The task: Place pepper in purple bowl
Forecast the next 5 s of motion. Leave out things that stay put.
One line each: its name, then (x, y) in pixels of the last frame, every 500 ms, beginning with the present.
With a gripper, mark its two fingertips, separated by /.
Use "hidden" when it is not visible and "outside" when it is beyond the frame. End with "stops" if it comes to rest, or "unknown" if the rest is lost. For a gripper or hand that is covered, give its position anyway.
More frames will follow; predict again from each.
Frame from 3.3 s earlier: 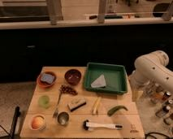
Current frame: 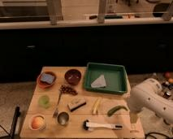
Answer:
green pepper: (116, 110) (116, 110) (116, 110) (116, 110) (116, 110) (116, 110) (116, 110) (116, 110) (117, 110) (118, 112) (119, 113)
robot's right gripper: (133, 122)/(125, 101) (130, 127)/(122, 106) (129, 129)/(120, 108) (127, 130)/(119, 110) (129, 132)/(120, 112) (128, 132)/(119, 111) (127, 128)/(118, 108) (125, 126)/(116, 107) (123, 122)/(116, 108) (120, 116)/(118, 112) (119, 114)/(118, 113)

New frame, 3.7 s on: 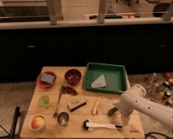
green pepper: (116, 110) (117, 110) (119, 114) (119, 112) (119, 109) (119, 107) (119, 104) (116, 102) (113, 99) (109, 96) (106, 94)
robot's right gripper: (125, 125)/(115, 106) (122, 119)/(116, 109) (119, 115)/(118, 113) (119, 115)/(118, 114) (120, 113)/(119, 112) (120, 110)/(119, 109) (119, 104)/(118, 103) (118, 101)/(117, 100) (117, 99)/(117, 97) (115, 95)/(115, 94) (113, 92)/(112, 91)

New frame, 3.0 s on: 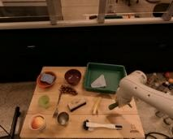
green pepper: (119, 104) (116, 102) (113, 99) (109, 96) (106, 94) (103, 91) (100, 89) (97, 86) (93, 83) (90, 81) (87, 78)
robot's right gripper: (119, 104)/(118, 103) (118, 101)/(117, 100) (117, 99)/(117, 97) (115, 95)/(115, 94) (113, 92)/(112, 91) (110, 89)/(109, 88) (106, 86)/(105, 85) (100, 84)/(99, 83) (94, 81)/(93, 81) (90, 80)/(89, 79) (86, 78)/(85, 78)

